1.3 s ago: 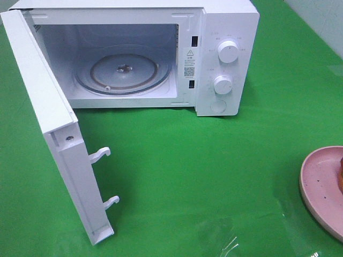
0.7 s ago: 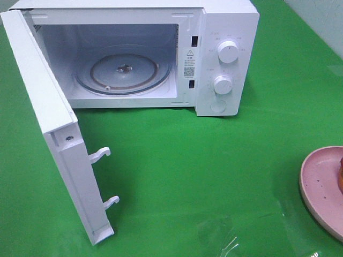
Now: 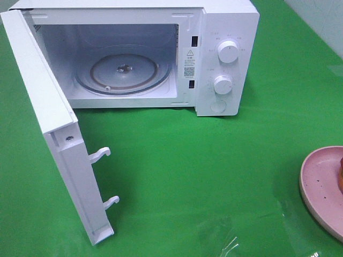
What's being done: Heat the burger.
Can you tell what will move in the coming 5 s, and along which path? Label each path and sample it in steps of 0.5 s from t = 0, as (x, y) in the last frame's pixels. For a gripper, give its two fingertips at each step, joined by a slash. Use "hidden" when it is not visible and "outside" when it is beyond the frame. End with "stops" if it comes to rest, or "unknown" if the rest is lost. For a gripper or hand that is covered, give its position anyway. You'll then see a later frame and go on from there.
white microwave door: (56, 121) (56, 121) (56, 121) (56, 121) (56, 121) (56, 121) (56, 121) (63, 117) (96, 96) (104, 77) (109, 65)
black robot gripper: outside outside outside outside outside outside outside (38, 98)/(40, 132) (72, 93)/(77, 124) (100, 76)/(111, 100) (128, 64)/(141, 85)

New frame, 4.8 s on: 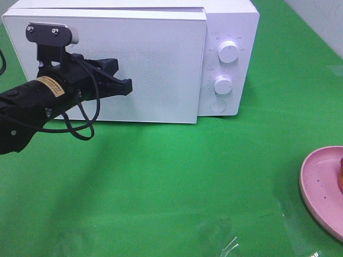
black robot gripper: (117, 65)/(131, 86) (143, 63)/(156, 83) (148, 73)/(160, 92) (153, 84)/(163, 101) (118, 110)/(125, 131) (81, 134)/(86, 158) outside outside outside outside outside

